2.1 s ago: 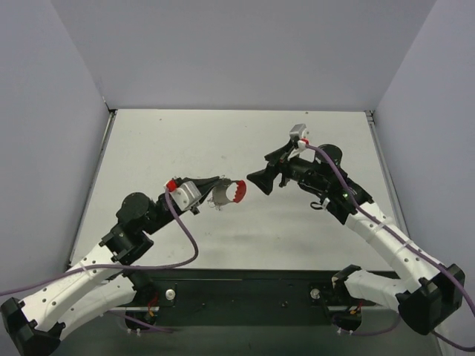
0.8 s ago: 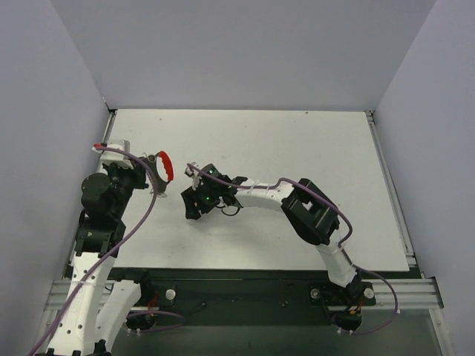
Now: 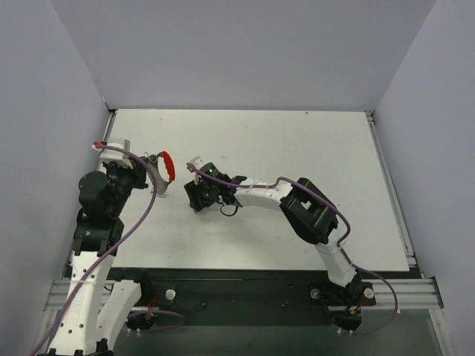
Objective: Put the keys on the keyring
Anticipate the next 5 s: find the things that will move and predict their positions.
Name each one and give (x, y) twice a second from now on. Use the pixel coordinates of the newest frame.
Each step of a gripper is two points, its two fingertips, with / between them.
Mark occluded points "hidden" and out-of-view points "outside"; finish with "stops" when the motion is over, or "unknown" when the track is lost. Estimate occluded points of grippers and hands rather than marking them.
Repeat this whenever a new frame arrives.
metal keyring holder with red handle: (161, 173) (162, 173) (163, 173) (163, 173) (163, 173) (163, 173) (167, 174) (191, 180) (207, 193) (203, 187) (194, 178)
key with red tag: (194, 202) (192, 202) (188, 202) (187, 202) (188, 202) (193, 202) (202, 205) (223, 188) (238, 203) (244, 211) (244, 219)
robot's left gripper: (145, 157)/(146, 158) (146, 158)/(147, 158) (146, 158)/(147, 158) (147, 158)/(148, 158) (147, 158)/(148, 158) (146, 158)/(147, 158) (152, 158)/(153, 158) (176, 163)/(177, 164) (200, 180)/(200, 181) (190, 167)/(191, 168) (181, 163)/(181, 164)
robot's right gripper: (193, 204)/(200, 198) (187, 200)/(194, 195) (189, 201)/(193, 197) (189, 202)/(192, 199) (190, 204)/(190, 204) (199, 204)/(199, 204) (207, 202)/(207, 202) (225, 186)/(225, 186) (244, 198)/(244, 198) (245, 202)/(245, 202) (247, 223)/(247, 223)

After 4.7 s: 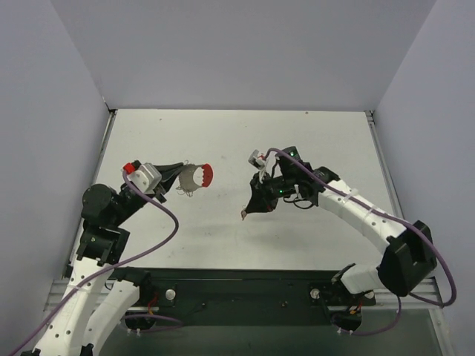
metal keyring holder with red handle: (195, 178) (193, 178) (191, 178) (191, 178) (191, 178) (191, 178) (191, 178) (204, 190) (216, 198) (227, 192) (238, 192)
key with red tag: (244, 214) (245, 223) (245, 230) (245, 230) (245, 229) (244, 222) (242, 214) (246, 217) (249, 209) (249, 202) (247, 199)
robot's left gripper: (183, 164)/(184, 165) (180, 163)/(181, 164) (180, 163)/(180, 164) (179, 163)/(180, 164) (179, 163)/(180, 164) (178, 163)/(179, 164) (178, 163)/(179, 164) (194, 174)/(194, 175) (206, 184)/(207, 186) (213, 173)/(214, 174) (238, 182)/(238, 183)
robot's right gripper: (246, 209)/(246, 209) (246, 229)/(246, 229) (244, 225)/(248, 221) (241, 229)/(248, 223) (242, 228)/(246, 225) (243, 226)/(243, 226) (244, 215)/(244, 215) (246, 206)/(246, 206) (251, 209)/(251, 209) (254, 197)/(254, 197) (247, 185)/(247, 185)

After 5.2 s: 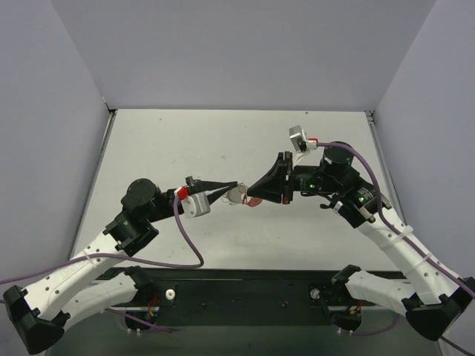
metal keyring holder with red handle: (243, 196) (243, 196) (243, 196) (244, 195) (243, 198) (246, 202) (243, 203) (234, 211) (239, 219) (245, 225) (246, 221)
key with red tag: (246, 198) (246, 198) (246, 197) (249, 194) (246, 197) (245, 200) (246, 200) (251, 202) (251, 205) stops
robot's left gripper: (237, 183)/(237, 184) (237, 185)/(237, 186) (239, 184)/(239, 185) (237, 181)/(238, 182) (239, 184)/(240, 185) (242, 189)/(242, 190) (239, 188)/(240, 190) (228, 195)/(228, 196) (234, 211)/(234, 212) (241, 210)/(241, 211) (242, 204)/(242, 205)
robot's right gripper: (247, 190)/(247, 190) (251, 192)/(251, 192) (245, 192)/(245, 192) (250, 187)/(250, 187) (246, 192)/(246, 192) (247, 192)/(247, 192) (248, 193)/(248, 193) (253, 197)/(253, 197) (253, 199)/(253, 199) (251, 202)/(251, 202) (251, 205)/(251, 205)

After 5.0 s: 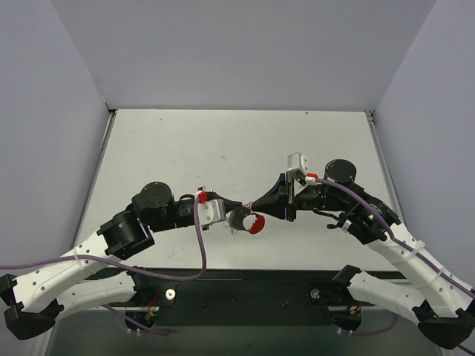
key with red tag: (250, 208) (250, 209) (250, 209) (249, 209) (248, 209) (248, 209) (249, 210) (249, 210) (248, 211) (247, 214) (245, 216)
robot's left gripper: (242, 204)/(242, 205) (244, 205)/(244, 206) (244, 206)/(244, 207) (244, 207)/(244, 208) (243, 204)/(243, 205) (243, 204)/(243, 205) (244, 204)/(244, 205) (242, 206)/(243, 207) (242, 208)/(242, 209) (239, 212)/(239, 213) (238, 214)/(238, 215)

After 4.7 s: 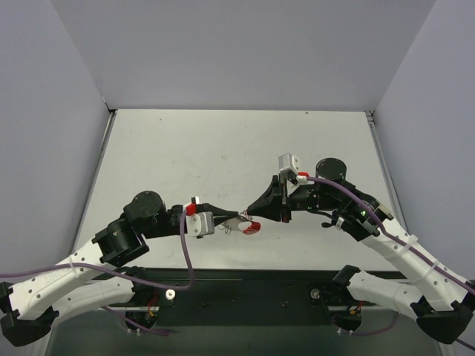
robot's left gripper: (238, 214)/(238, 215) (238, 215)/(238, 216) (236, 217)/(236, 218) (237, 217)/(238, 218) (237, 218)/(237, 219) (238, 217)/(238, 218) (238, 217)/(238, 218) (240, 215)/(240, 216) (241, 211)/(241, 212) (236, 203)/(236, 204) (237, 217)/(237, 217)

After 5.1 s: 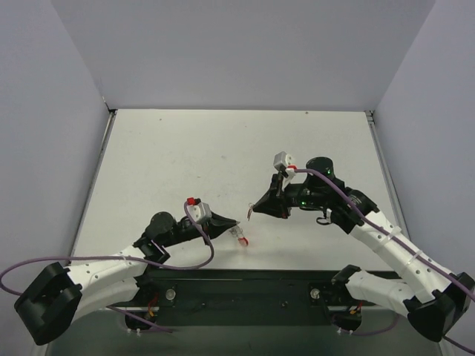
metal keyring holder with red handle: (239, 235) (235, 232) (227, 245) (219, 262) (217, 266) stops
key with red tag: (250, 211) (254, 211) (259, 215) (260, 217) hidden hidden hidden hidden hidden hidden hidden
robot's left gripper: (235, 222)/(235, 222) (230, 217)/(230, 218) (229, 212)/(229, 213) (222, 204)/(222, 204) (181, 186)/(200, 187) (176, 197)/(193, 191) stops
robot's right gripper: (253, 207)/(253, 207) (258, 206)/(258, 206) (251, 205)/(264, 190) (246, 212)/(254, 195) (226, 254)/(232, 237) (217, 249)/(221, 243) (214, 245)/(216, 243) (214, 249)/(220, 240) (214, 244)/(218, 239) (216, 248)/(219, 245) (217, 251)/(219, 249)

